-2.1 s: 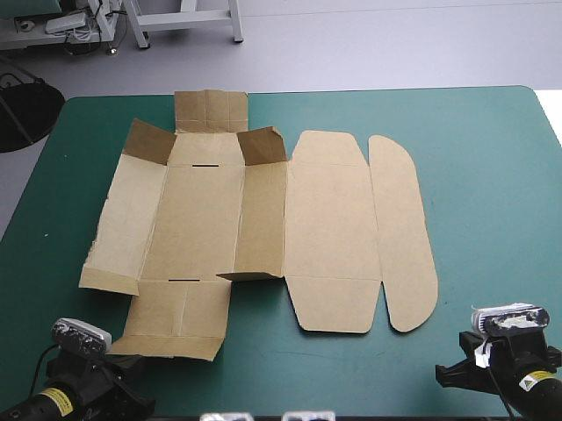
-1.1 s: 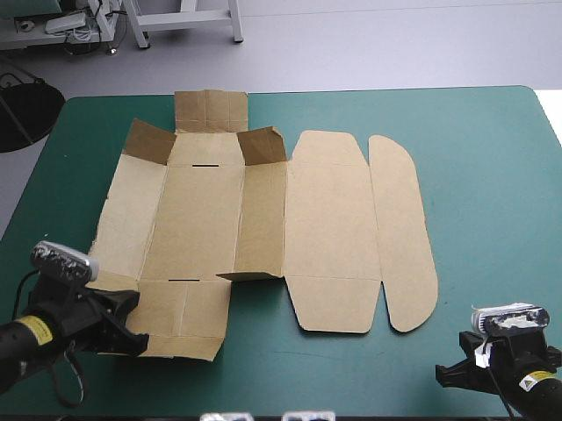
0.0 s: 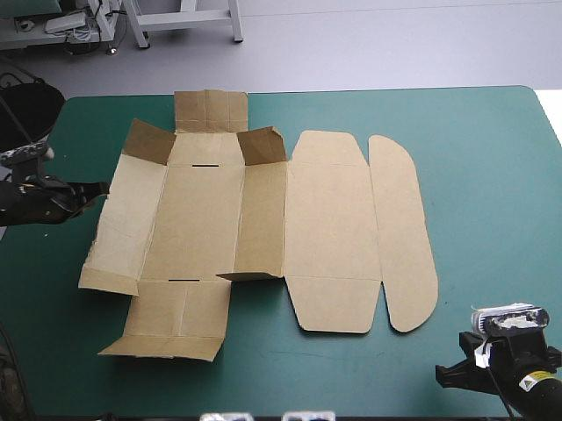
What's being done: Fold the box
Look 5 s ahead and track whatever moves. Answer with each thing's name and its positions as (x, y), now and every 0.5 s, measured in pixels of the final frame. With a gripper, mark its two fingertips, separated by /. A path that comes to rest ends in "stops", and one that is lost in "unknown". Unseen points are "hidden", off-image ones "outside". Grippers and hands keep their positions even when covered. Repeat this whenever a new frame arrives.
brown cardboard box: (262, 226) (262, 226) (262, 226) (262, 226) (270, 225) (282, 228) (297, 251) (302, 266) (310, 276) (316, 284) (322, 293)
left gripper: (92, 202)/(91, 206) (86, 220)/(85, 225) (85, 234)/(83, 241) (112, 231)/(104, 240) (154, 239)/(138, 247) (160, 238)/(156, 241) (175, 209)/(169, 208) (222, 173)/(220, 168) (246, 168)/(245, 161) (253, 180)/(253, 172) (261, 191)/(261, 183)

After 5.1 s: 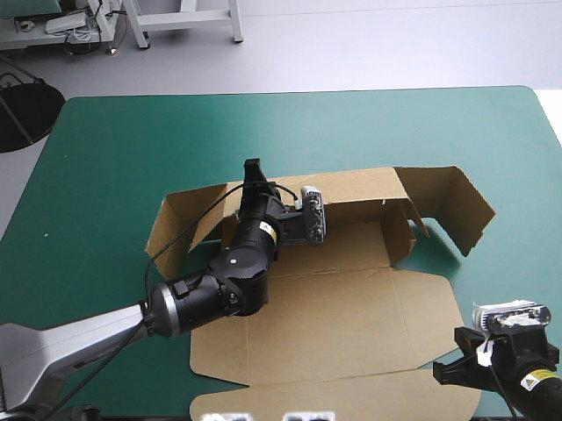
left gripper: (262, 193)/(262, 184) (264, 197)/(264, 187) (264, 198)/(264, 189) (264, 198)/(264, 189) (257, 196)/(257, 186) (269, 196)/(269, 187) (273, 195)/(273, 185) stops
right gripper: (457, 333)/(467, 333) (465, 245)/(475, 245) (457, 194)/(465, 195) (440, 165)/(444, 169) (435, 171)/(438, 175) (413, 202)/(416, 206) (409, 244)/(412, 248) (410, 242)/(418, 254) (404, 247)/(419, 254) (396, 236)/(412, 244) (392, 226)/(408, 232)

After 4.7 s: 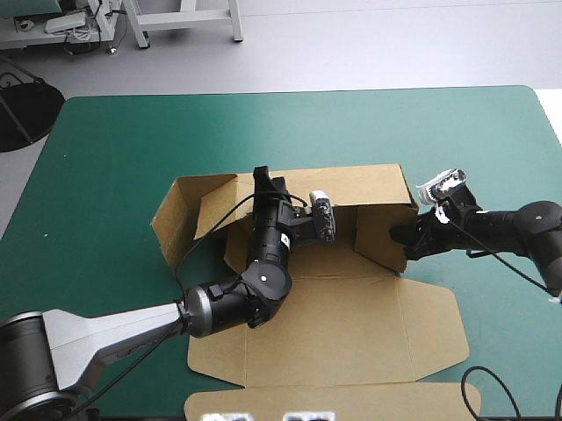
brown cardboard box: (314, 297) (320, 295) (320, 294) (321, 294) (321, 295) (321, 295) (319, 290) (305, 289) (299, 284) (299, 278) (299, 276)
left gripper: (272, 193)/(272, 183) (276, 191)/(276, 182) (280, 192)/(281, 176) (300, 202)/(303, 184) (325, 230)/(340, 215) (304, 211)/(345, 209) (157, 117)/(196, 124) (99, 147)/(112, 158) (79, 169)/(80, 181) (83, 174)/(83, 186) (83, 174)/(83, 186)
right gripper: (390, 232)/(407, 239) (394, 220)/(408, 226) (395, 219)/(407, 224) (396, 219)/(406, 223) (396, 218)/(406, 223) (396, 218)/(406, 223) (398, 210)/(407, 214) (380, 204)/(390, 205) (368, 198)/(379, 198) (373, 180)/(386, 180) (386, 150)/(405, 152)

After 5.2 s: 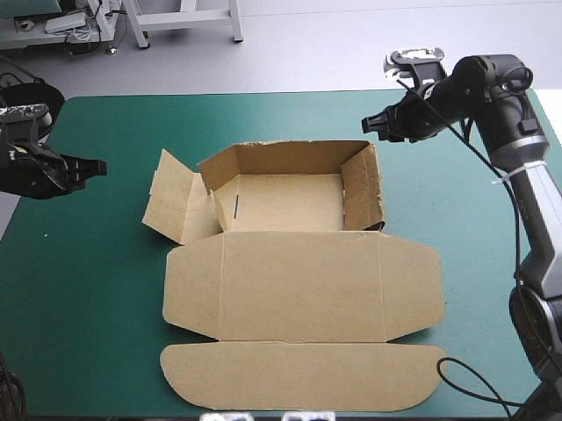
brown cardboard box: (299, 275) (303, 278) (308, 280) (304, 269) (270, 212) (268, 196) (284, 203) (301, 210) (302, 211) (295, 211) (271, 229)
left gripper: (83, 174)/(83, 186) (79, 172)/(80, 184) (76, 171)/(77, 182) (71, 164)/(72, 175) (59, 142)/(59, 153) (89, 132)/(89, 143) (144, 130)/(144, 139) (199, 129)/(199, 136) (219, 130)/(219, 137) (221, 141)/(213, 144) (201, 169)/(182, 169)
right gripper: (392, 138)/(413, 139) (381, 155)/(399, 156) (371, 173)/(385, 173) (367, 175)/(378, 175) (384, 124)/(394, 125) (386, 106)/(396, 108) (379, 108)/(389, 110) (372, 111)/(383, 112) (365, 107)/(375, 109) (361, 114)/(371, 115) (327, 128)/(337, 130)

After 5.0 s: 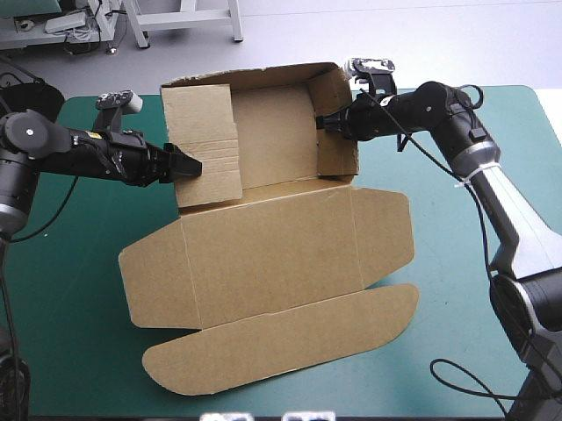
brown cardboard box: (271, 229) (274, 247) (276, 265) (279, 282) (286, 292) (287, 290) (287, 288) (288, 286) stops
left gripper: (201, 168)/(182, 169) (205, 177)/(186, 178) (208, 185)/(191, 187) (212, 198)/(197, 200) (218, 220)/(209, 221) (222, 215)/(209, 215) (226, 211)/(208, 210) (221, 195)/(203, 192) (203, 184)/(190, 179) (160, 220)/(159, 217) (118, 256)/(128, 255)
right gripper: (327, 128)/(337, 130) (337, 148)/(346, 149) (346, 169)/(356, 169) (353, 188)/(362, 188) (350, 201)/(360, 200) (345, 195)/(358, 194) (339, 190)/(356, 188) (343, 173)/(363, 170) (349, 154)/(371, 152) (344, 168)/(361, 165) (339, 181)/(352, 179)

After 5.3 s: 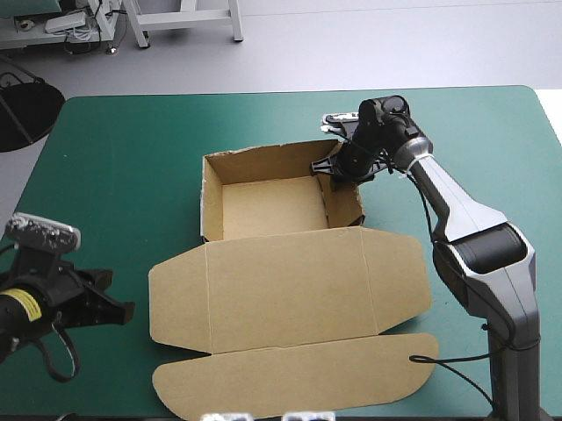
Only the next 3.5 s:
brown cardboard box: (289, 283) (331, 269) (373, 258) (416, 263) (460, 268) (488, 272) stops
left gripper: (93, 277)/(110, 277) (97, 320)/(113, 320) (101, 356)/(116, 356) (101, 355)/(116, 355) (102, 353)/(117, 353) (103, 352)/(118, 352) stops
right gripper: (335, 189)/(347, 187) (383, 177)/(394, 176) (422, 167)/(432, 167) outside outside outside (502, 246)/(523, 249) (478, 303)/(494, 303)

